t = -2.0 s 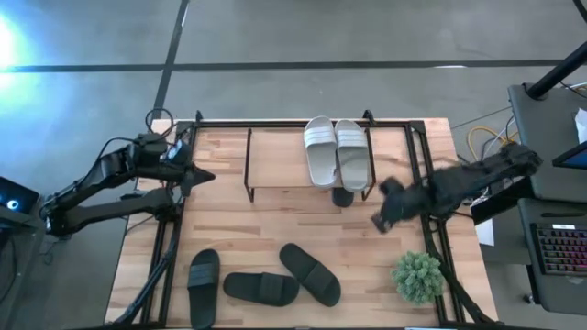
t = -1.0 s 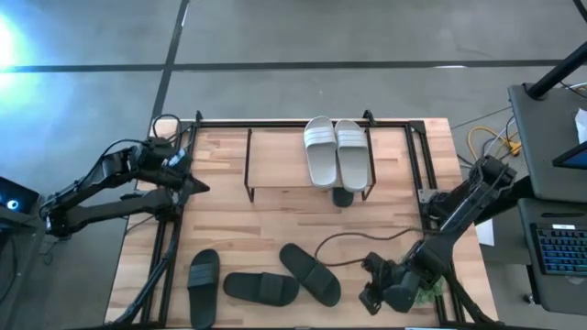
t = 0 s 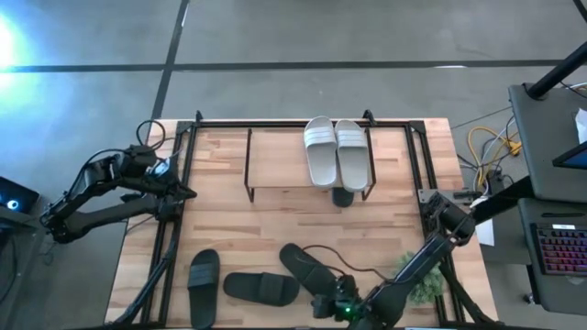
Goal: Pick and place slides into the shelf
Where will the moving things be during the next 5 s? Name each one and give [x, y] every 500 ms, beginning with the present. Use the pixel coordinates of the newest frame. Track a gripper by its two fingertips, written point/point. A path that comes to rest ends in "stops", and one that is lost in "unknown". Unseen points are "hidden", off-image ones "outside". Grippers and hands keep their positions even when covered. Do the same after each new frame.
black slide sandal: [310, 274] [310, 274] [309, 273] [306, 264] [313, 244] [313, 242] [311, 240] [307, 236] [308, 236] [309, 234] [310, 227]
robot's right gripper: [312, 303]/[319, 304] [322, 291]/[330, 290] [321, 286]/[329, 286] [318, 273]/[323, 272] [328, 239]/[330, 239] [333, 247]/[337, 246] [333, 253]/[334, 253] [329, 229]/[329, 229] [324, 265]/[324, 265] [293, 273]/[293, 273] [298, 265]/[299, 265]

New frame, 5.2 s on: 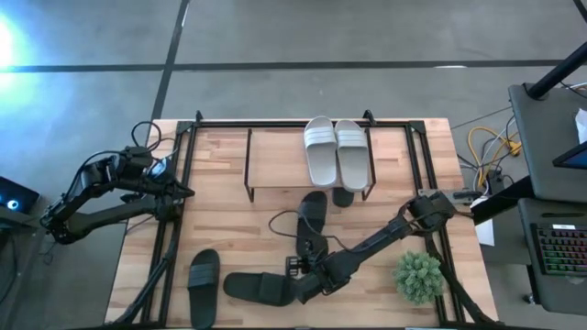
black slide sandal: [311, 225] [313, 208] [316, 192] [316, 189] [316, 187] stops
robot's left gripper: [194, 193]/[194, 193] [194, 193]/[194, 193] [194, 193]/[194, 193] [193, 197]/[193, 197] [193, 193]/[193, 193] [192, 194]/[192, 194] [191, 197]/[191, 197] [195, 214]/[195, 214] [216, 209]/[216, 211] [192, 235]/[192, 237] [200, 242]/[199, 247]
robot's right gripper: [304, 259]/[304, 259] [310, 236]/[310, 236] [316, 223]/[316, 223] [313, 243]/[313, 243] [314, 233]/[314, 233] [316, 215]/[316, 215] [296, 264]/[296, 264] [317, 287]/[318, 287] [324, 305]/[332, 301] stops

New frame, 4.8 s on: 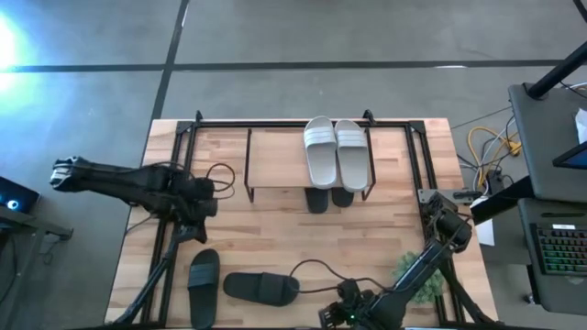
black slide sandal: [204, 289] [204, 289] [204, 289] [204, 289] [204, 289] [204, 288] [203, 286] [212, 276] [236, 257] [255, 241] [262, 228]
robot's left gripper: [205, 239]/[205, 241] [201, 250]/[198, 257] [207, 254]/[205, 260] [200, 290]/[200, 291] [198, 284]/[198, 288] [199, 276]/[201, 284] [202, 275]/[205, 283] [202, 265]/[202, 267] [228, 238]/[228, 238] [261, 212]/[261, 212] [266, 207]/[267, 210]
robot's right gripper: [328, 308]/[335, 306] [328, 307]/[335, 305] [333, 307]/[339, 304] [340, 299]/[346, 297] [356, 287]/[364, 280] [362, 279]/[371, 270] [365, 279]/[374, 270] [368, 280]/[377, 271] [372, 269]/[382, 262] stops

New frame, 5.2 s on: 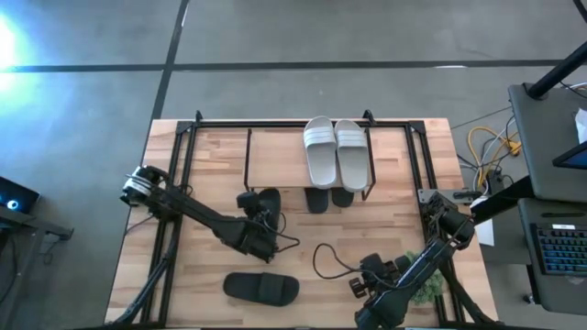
black slide sandal: [265, 223] [264, 223] [264, 223] [264, 223] [264, 223] [267, 212] [270, 201] stops
black slide sandal: [261, 288] [261, 288] [261, 288] [261, 288] [261, 288] [262, 288] [262, 289] [263, 289] [263, 289] [263, 289] [272, 277]
robot's left gripper: [266, 205]/[269, 212] [256, 229]/[259, 239] [260, 257]/[262, 258] [261, 265]/[263, 265] [270, 268]/[271, 268] [260, 260]/[262, 261] [264, 246]/[265, 246] [266, 230]/[268, 231] [256, 267]/[260, 269] [254, 290]/[266, 296] [289, 291]/[292, 292]
robot's right gripper: [374, 267]/[382, 263] [374, 266]/[382, 263] [376, 265]/[384, 262] [390, 269]/[393, 268] [414, 249]/[414, 249] [406, 241]/[406, 241] stops

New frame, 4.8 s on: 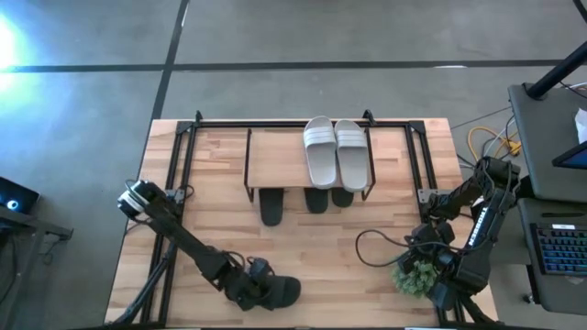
black slide sandal: [263, 289] [285, 260] [288, 257] [295, 247] [295, 247] [295, 247] [295, 247] [295, 247] [295, 247] [293, 243] [290, 240]
robot's left gripper: [271, 300]/[280, 304] [301, 257]/[301, 257] [306, 252]/[308, 252] [301, 253]/[313, 256] [278, 251]/[285, 264] [271, 250]/[271, 251] [268, 250]/[268, 250] [265, 248]/[265, 248] [266, 248]/[266, 248] [277, 257]/[277, 257] [278, 258]/[278, 258]
robot's right gripper: [405, 237]/[405, 237] [406, 237]/[406, 237] [407, 239]/[407, 239] [407, 239]/[407, 239] [407, 239]/[407, 239] [407, 240]/[407, 240] [368, 276]/[368, 276] [339, 276]/[339, 276] [316, 266]/[317, 266] [308, 246]/[308, 246] [312, 241]/[312, 241]

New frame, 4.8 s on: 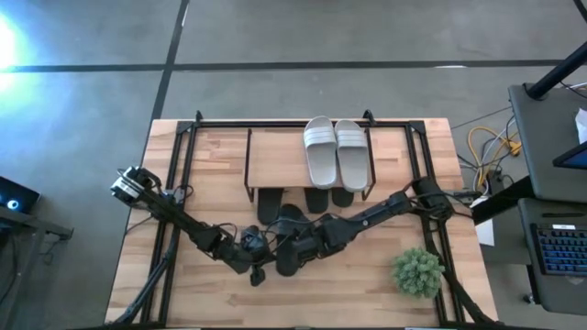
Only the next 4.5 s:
black slide sandal: [270, 195] [270, 195] [270, 195] [270, 195] [270, 194] [270, 192] [270, 192] [270, 192] [269, 191] [269, 183]
black slide sandal: [290, 240] [290, 240] [290, 240] [290, 234] [292, 214] [294, 194] [293, 185] stops
robot's left gripper: [278, 259]/[278, 259] [268, 247]/[268, 247] [257, 236]/[257, 236] [254, 234]/[254, 234] [253, 234]/[253, 234] [253, 234]/[253, 234] [253, 234]/[253, 234] [250, 242]/[250, 242] [240, 251]/[240, 251] [238, 255]/[238, 255]
robot's right gripper: [305, 240]/[305, 240] [315, 271]/[315, 271] [292, 283]/[292, 283] [290, 280]/[290, 280] [291, 252]/[291, 252] [303, 232]/[303, 232] [300, 222]/[300, 222] [290, 238]/[290, 238] [279, 230]/[279, 229] [272, 215]/[272, 215]

